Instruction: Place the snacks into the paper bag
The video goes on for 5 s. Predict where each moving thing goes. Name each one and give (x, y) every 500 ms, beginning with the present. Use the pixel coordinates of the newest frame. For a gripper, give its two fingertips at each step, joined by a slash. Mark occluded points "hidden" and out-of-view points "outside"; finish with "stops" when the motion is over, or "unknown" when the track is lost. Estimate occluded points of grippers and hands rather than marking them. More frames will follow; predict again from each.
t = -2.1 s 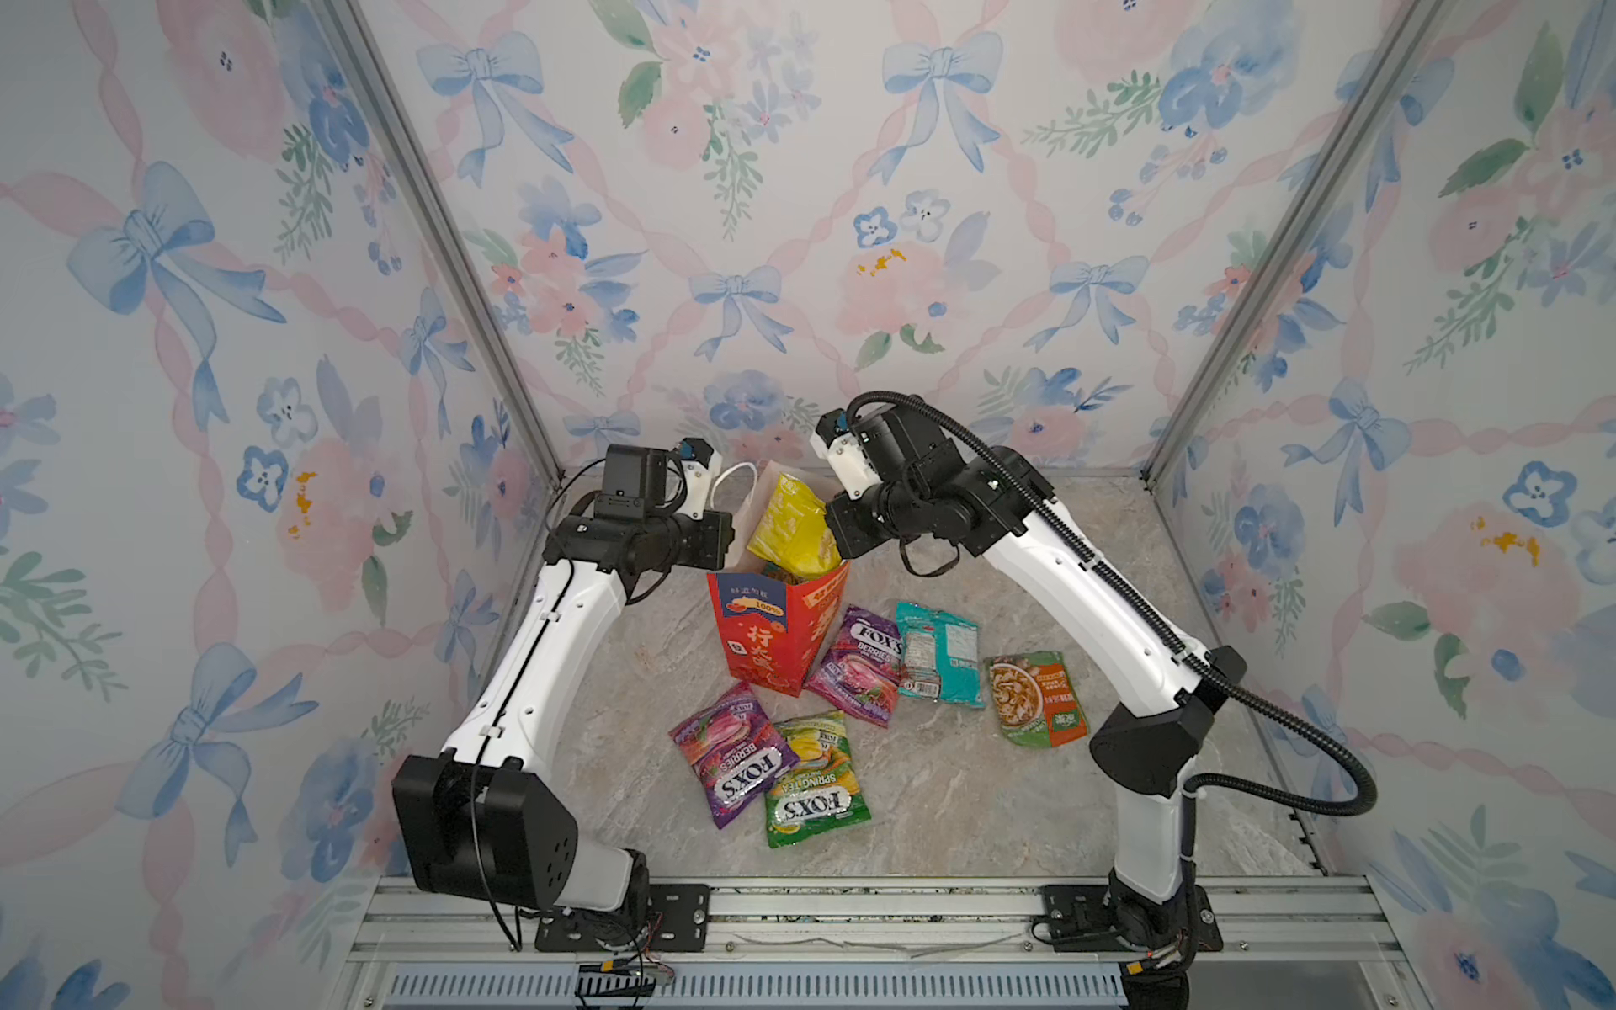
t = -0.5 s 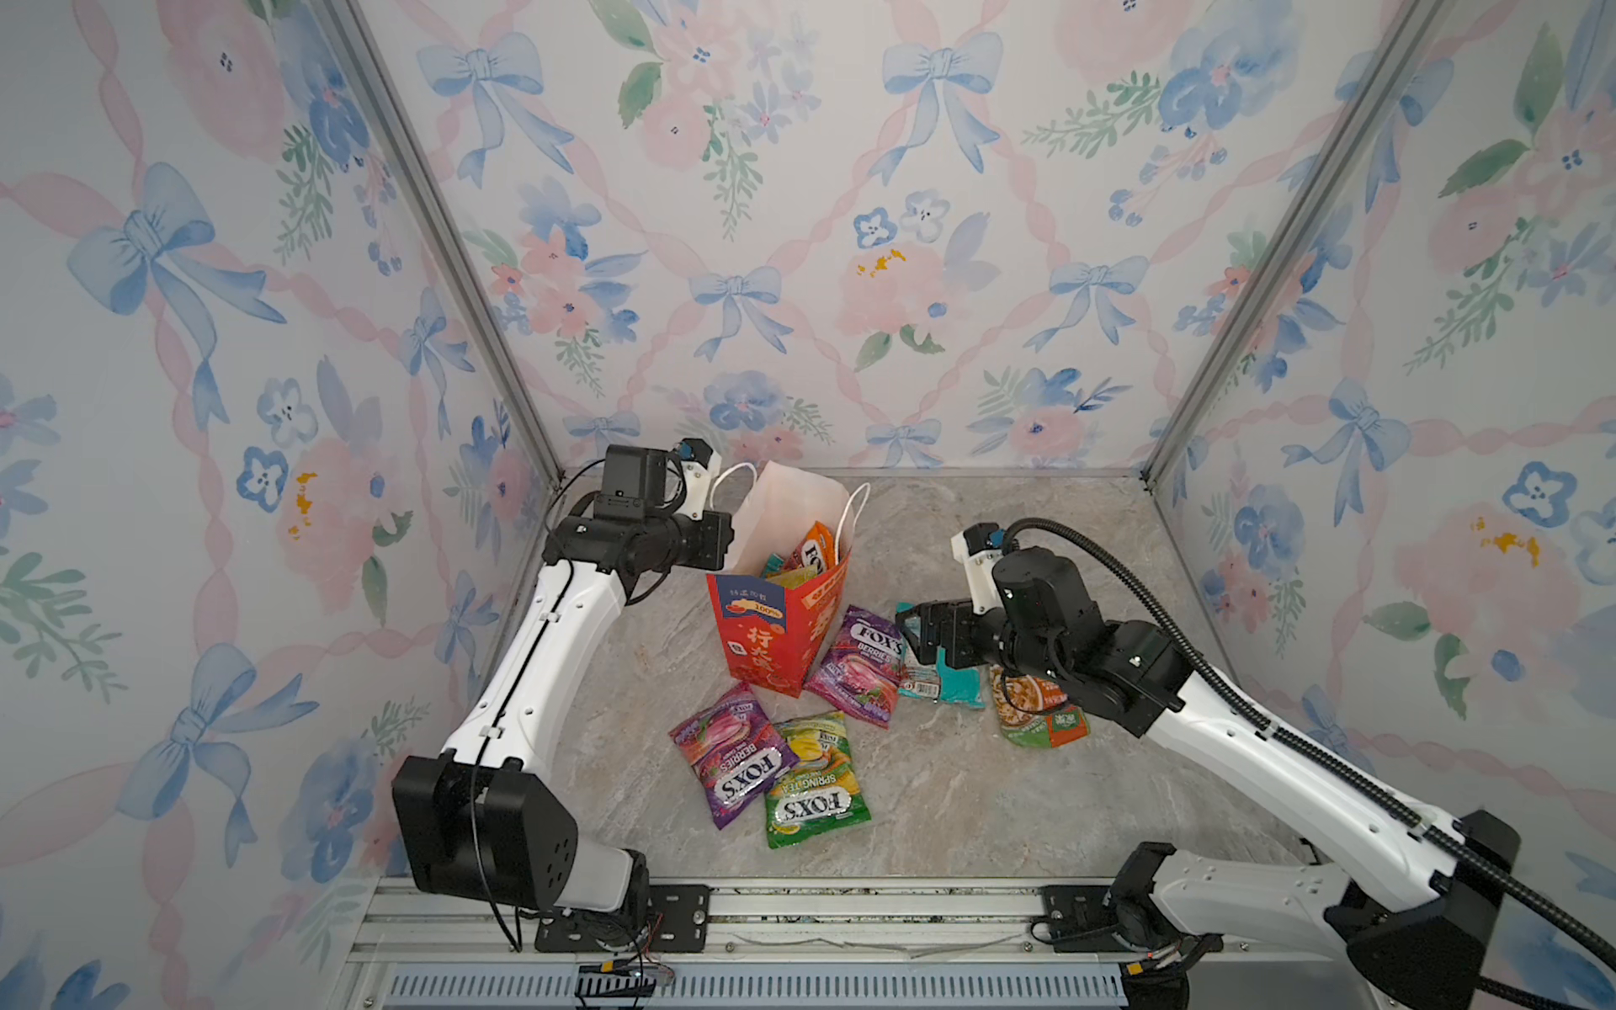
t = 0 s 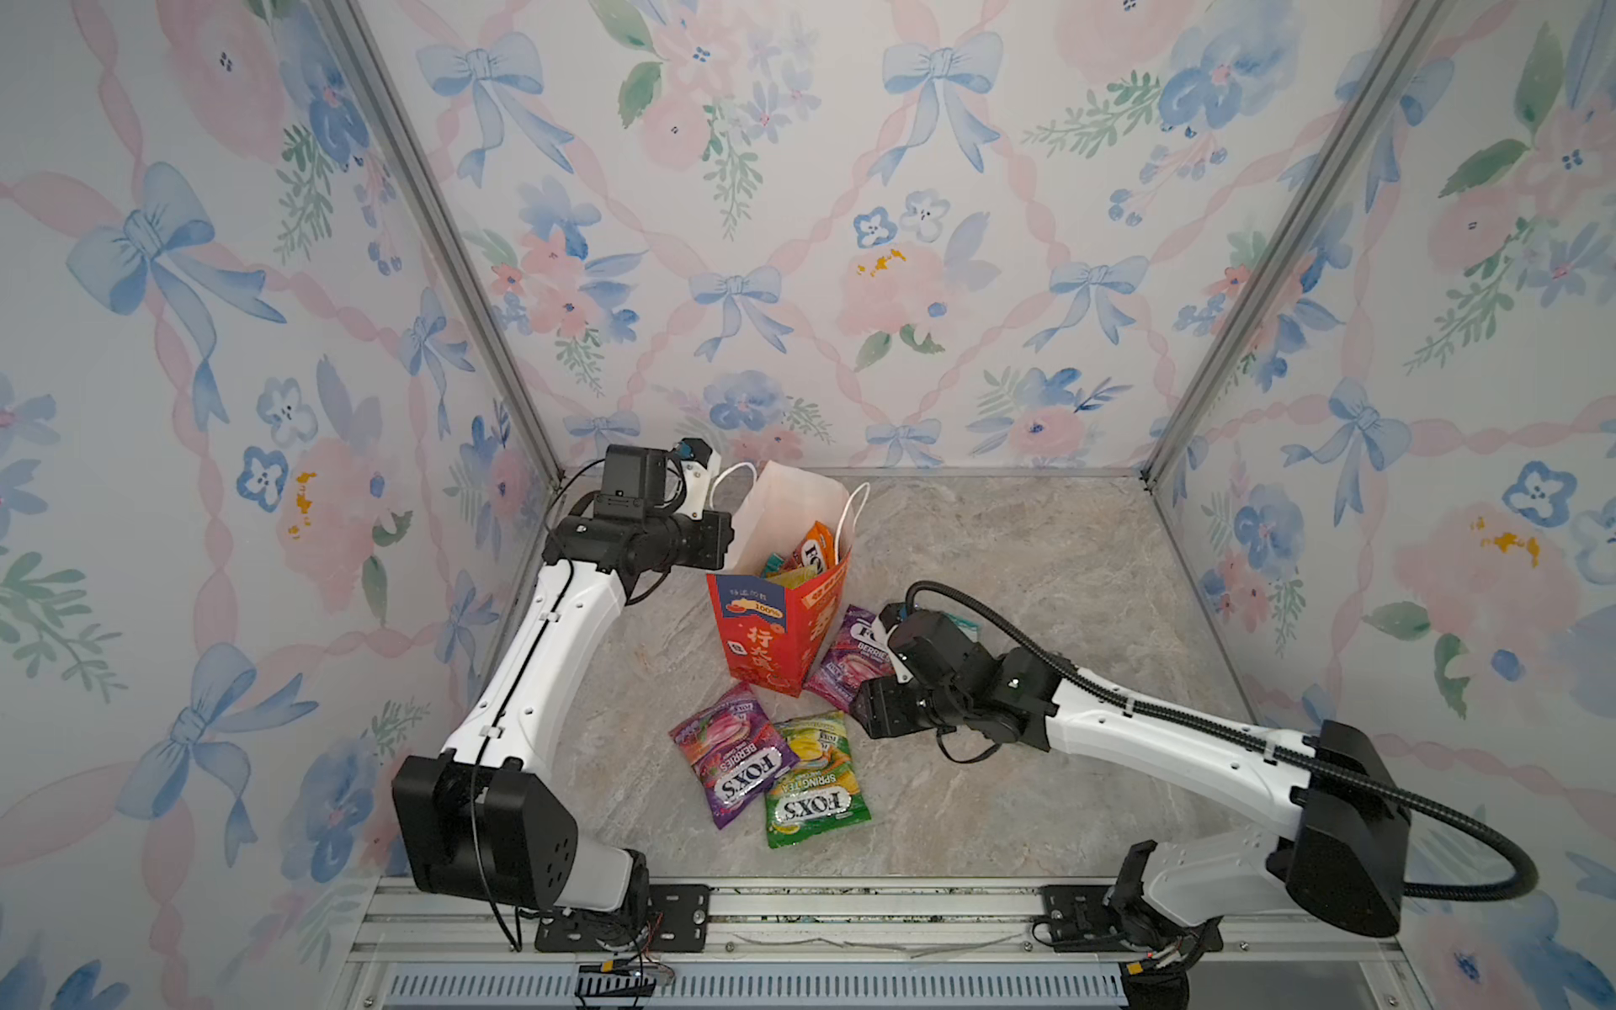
purple Fox's candy bag: (732, 752) (732, 752) (732, 752) (732, 752) (732, 752) (748, 744) (782, 724) (830, 693) (930, 637) (941, 544) (930, 455)
robot's right gripper: (851, 710)/(890, 701) (762, 735)/(791, 719) (752, 747)/(780, 730) (749, 747)/(776, 730) (756, 736)/(757, 736) (759, 726)/(760, 725) (783, 713)/(784, 712) (850, 678)/(851, 678) (939, 620)/(940, 620) (954, 531)/(955, 531) (947, 438)/(948, 438)

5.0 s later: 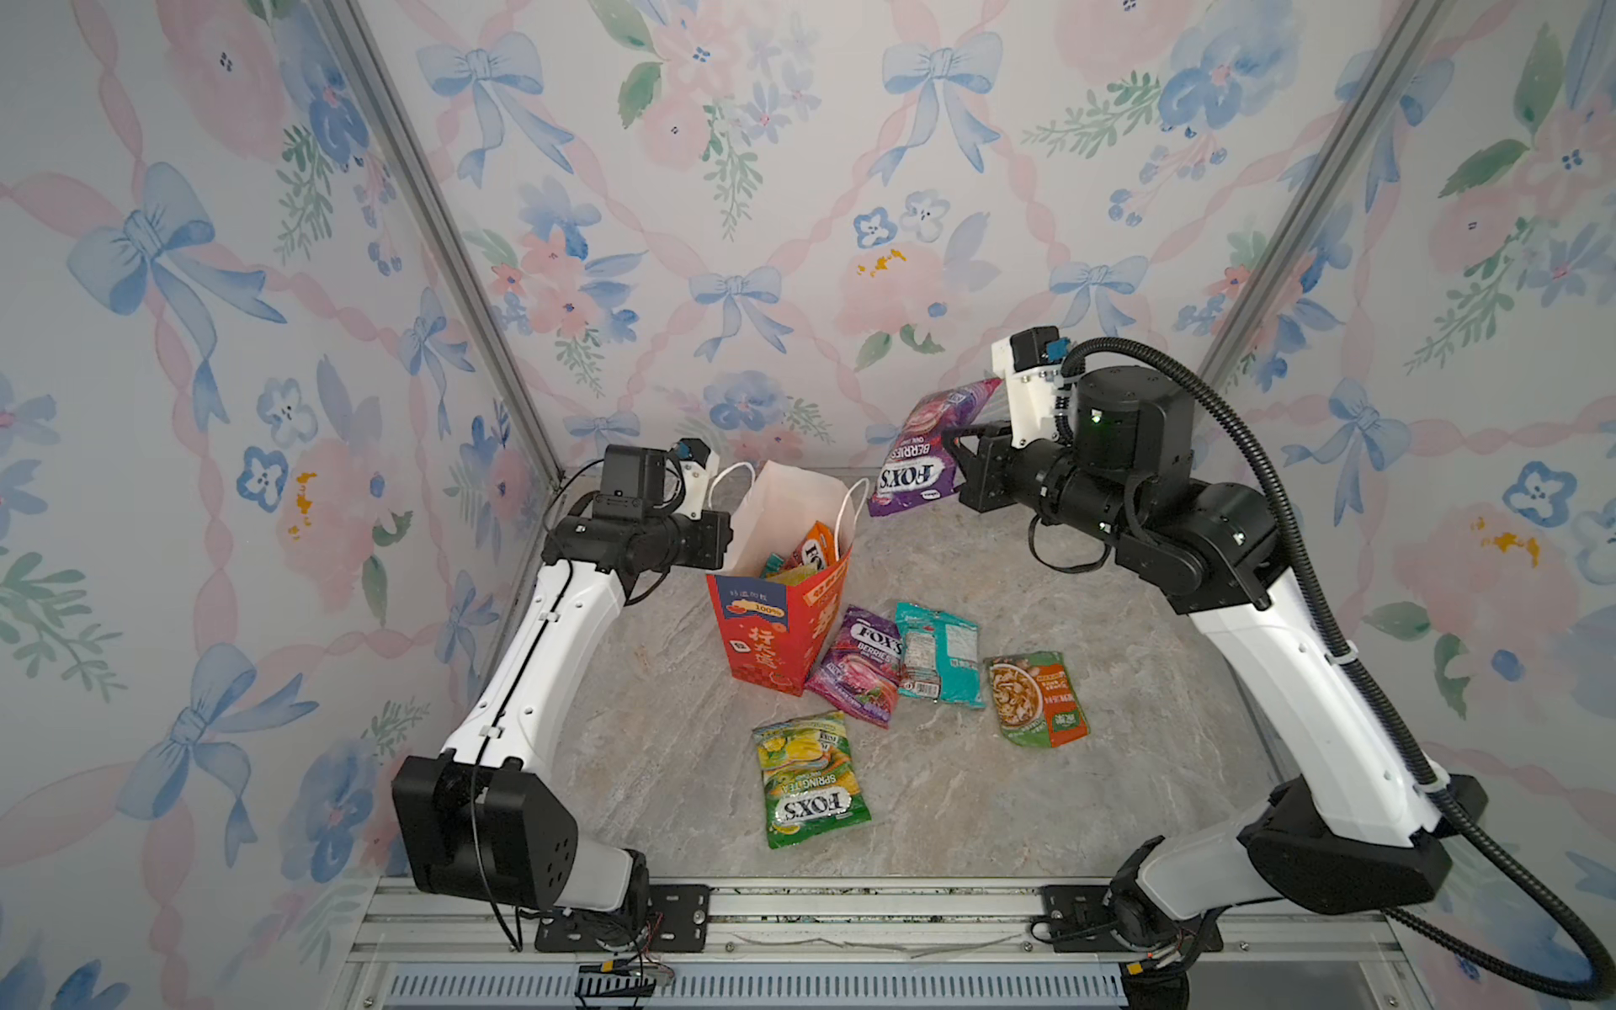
purple Fox's candy bag: (929, 449) (848, 444) (814, 492) (812, 518) (792, 519) (779, 532) (782, 558) stops
robot's right gripper: (946, 434)/(948, 433) (864, 403)/(866, 402) (807, 471)/(808, 470) (818, 498)/(820, 497) (789, 496)/(790, 496) (773, 498)/(785, 494) (798, 476)/(853, 459) (864, 558)/(924, 545) (875, 679)/(916, 680) (835, 729)/(868, 731) (829, 754)/(861, 756)

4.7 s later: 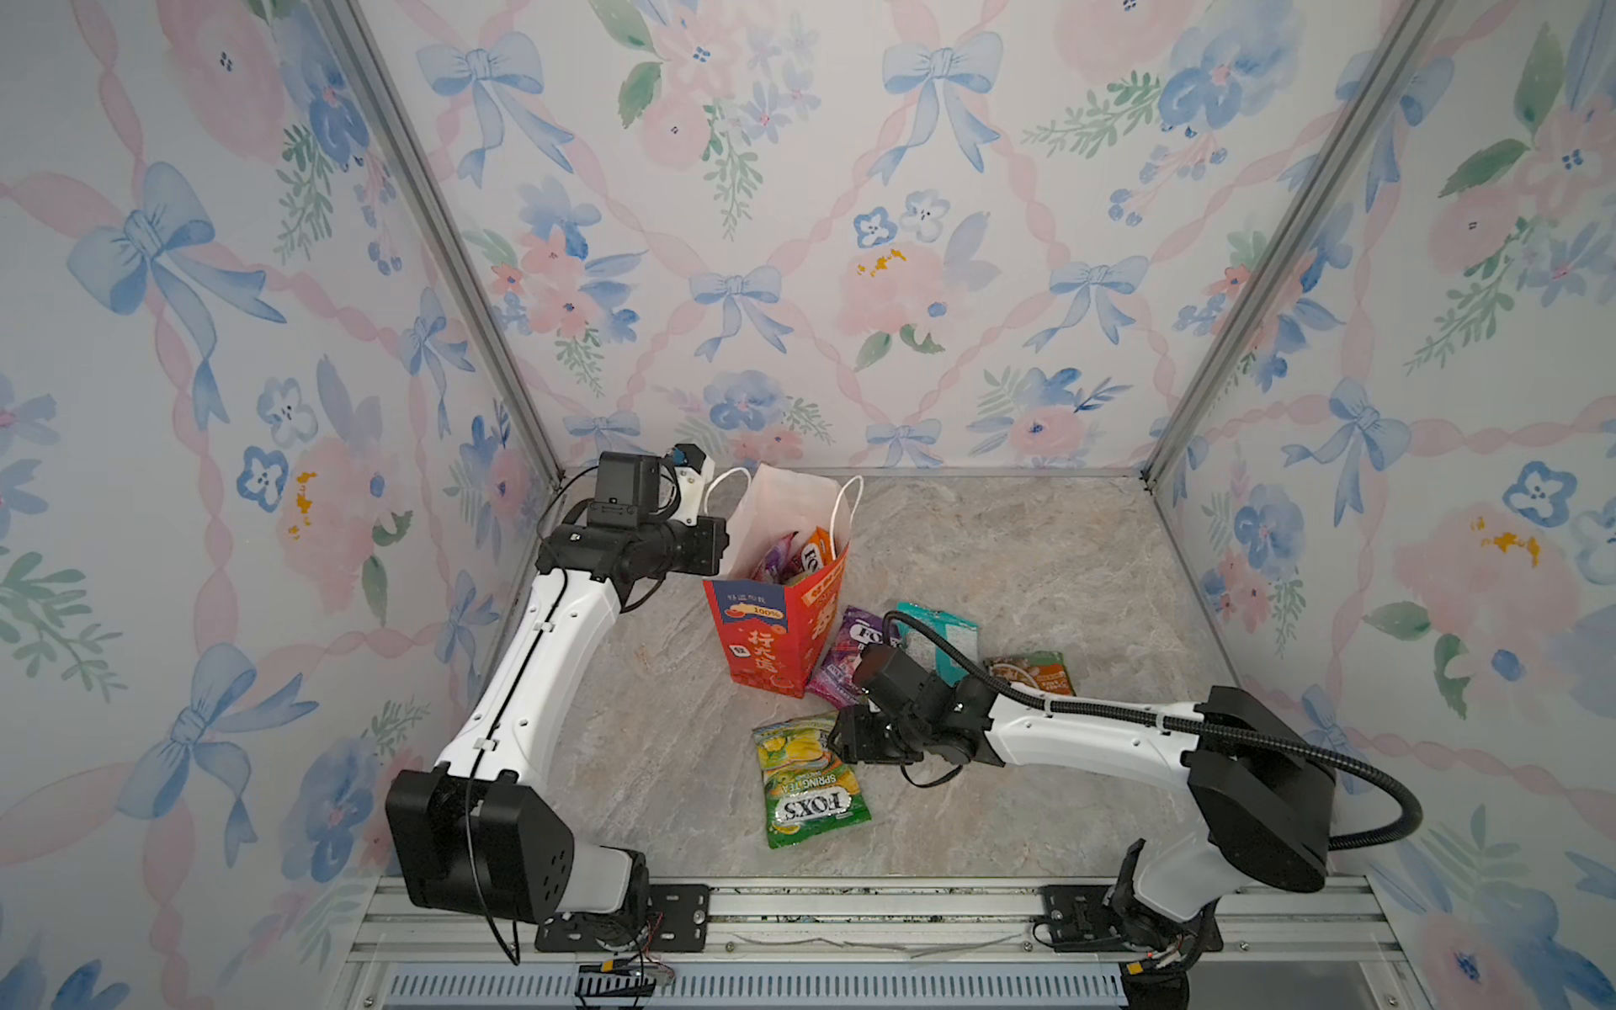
green and yellow Fox's candy bag: (811, 778) (811, 778) (807, 778) (806, 776) (814, 769) (834, 748) (864, 710) (904, 661) (921, 548) (905, 453) (864, 404)
robot's right gripper: (828, 745)/(860, 746) (826, 760)/(858, 762) (826, 763)/(841, 765) (831, 759)/(832, 759) (835, 743)/(837, 744) (841, 723)/(842, 723) (873, 684)/(874, 684) (912, 640)/(913, 640) (941, 529)/(942, 529) (922, 436)/(923, 436) (870, 374)/(872, 374)

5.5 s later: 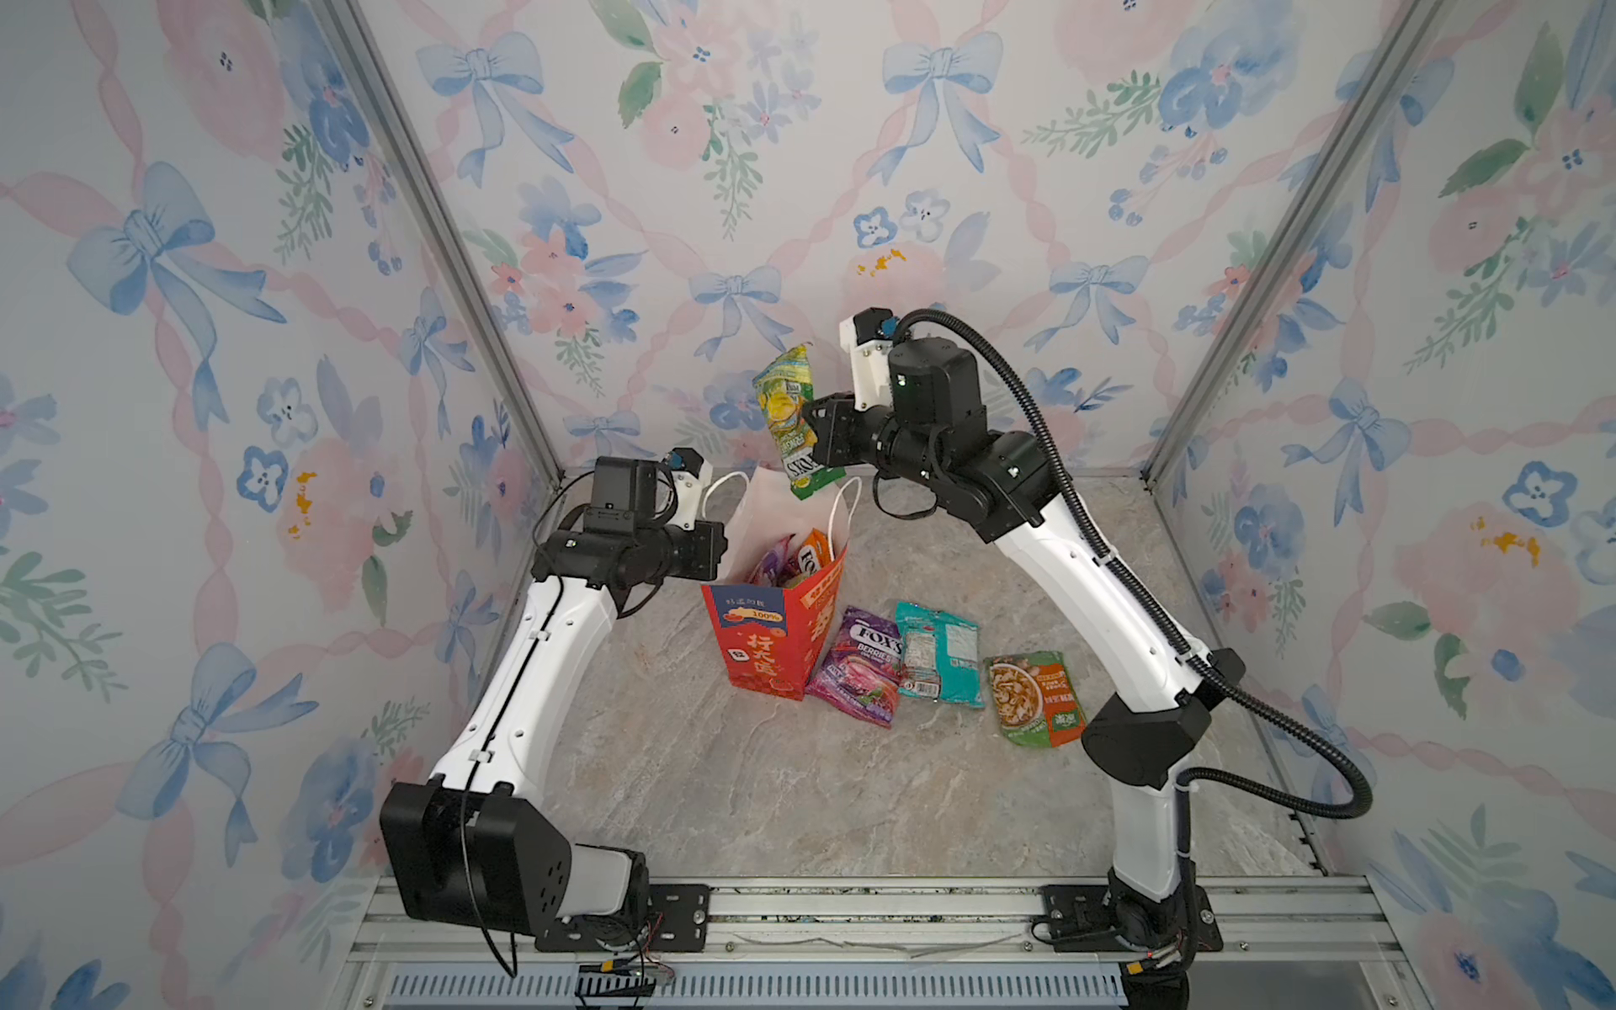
green and yellow Fox's candy bag: (798, 422) (808, 493) (815, 506) (802, 513) (787, 523) (789, 532) (800, 561) stops
robot's right gripper: (804, 409)/(805, 409) (818, 471)/(820, 472) (824, 494)/(826, 495) (804, 501)/(805, 502) (784, 500)/(785, 500) (767, 492)/(792, 500) (772, 474)/(825, 486) (843, 518)/(898, 521) (954, 608)/(1008, 627) (959, 646)/(1009, 674) (941, 651)/(990, 676)

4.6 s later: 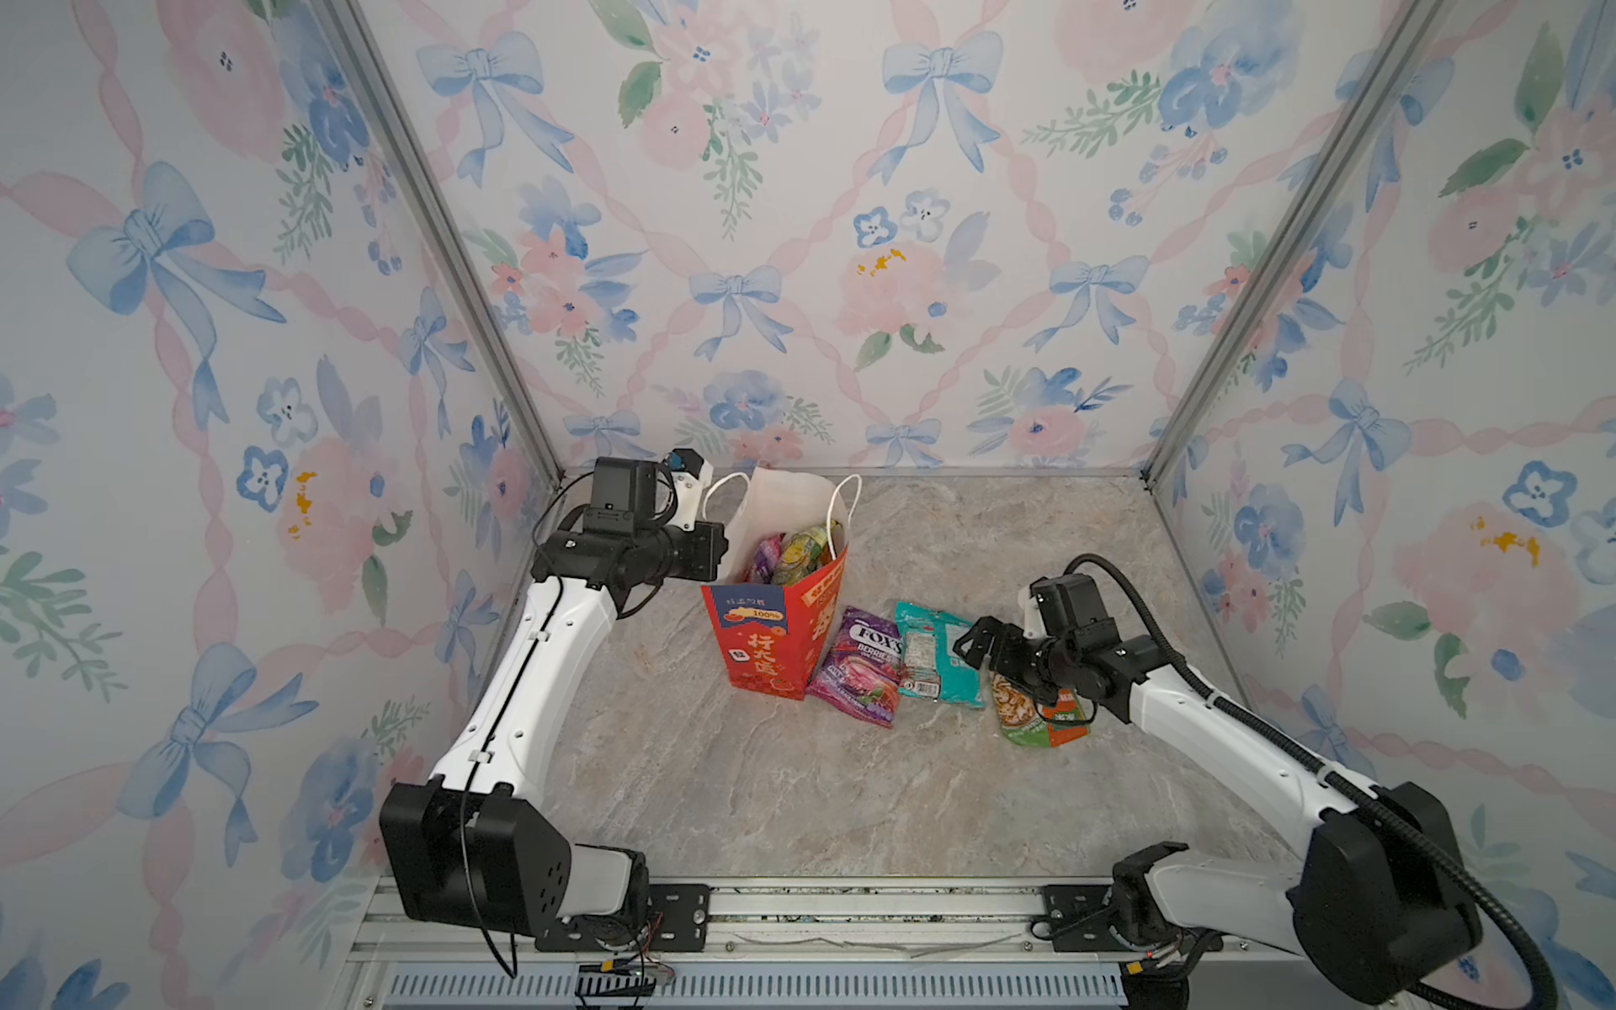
teal snack packet: (937, 654) (937, 654) (937, 654) (922, 648) (919, 646) (917, 646) (915, 645) (922, 637) (935, 618) (960, 559) (911, 466)
robot's right gripper: (957, 647)/(1006, 674) (937, 649)/(986, 674) (927, 645)/(976, 668) (904, 641)/(950, 658) (929, 646)/(967, 667) (928, 644)/(958, 666) (931, 647)/(946, 659) (939, 651)/(940, 652) (954, 608)/(955, 609) (972, 545)/(973, 545) (932, 424)/(934, 424)

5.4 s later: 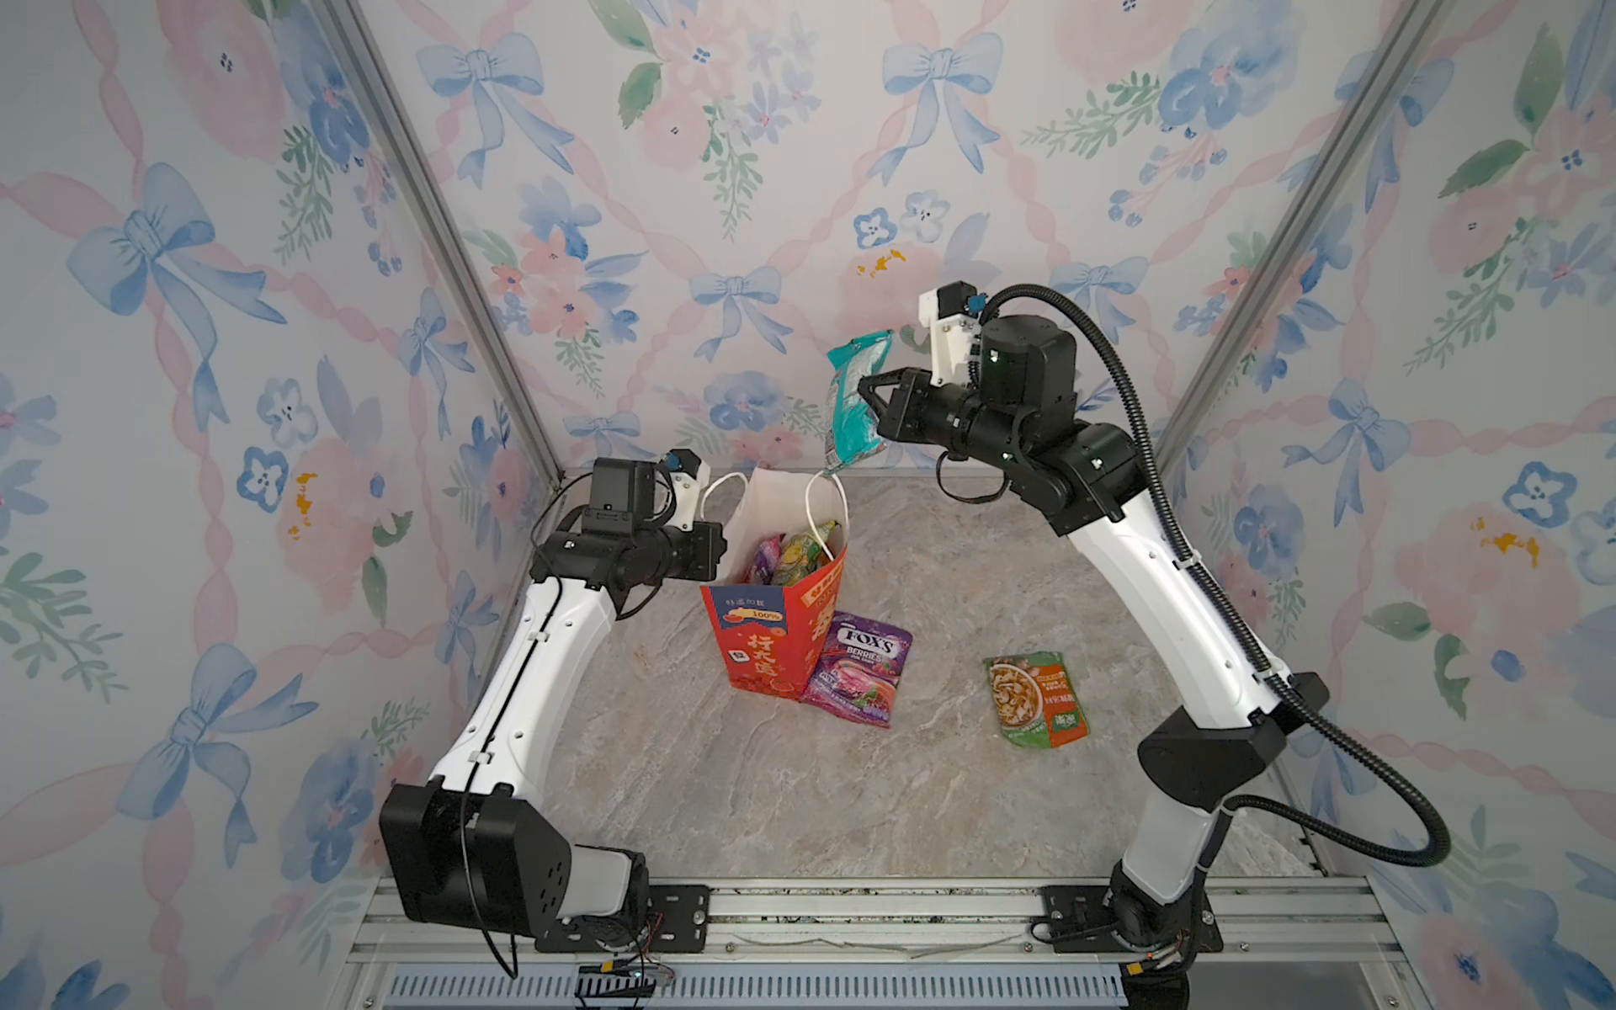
teal snack packet: (858, 399) (790, 412) (790, 482) (801, 504) (788, 512) (774, 519) (783, 548) stops
robot's right gripper: (861, 384)/(862, 384) (793, 397)/(795, 397) (792, 469)/(794, 469) (806, 492)/(808, 492) (785, 496)/(786, 496) (768, 492)/(770, 492) (760, 488)/(807, 492) (812, 517)/(868, 514) (886, 604)/(943, 611) (895, 659)/(949, 677) (886, 668)/(922, 687)

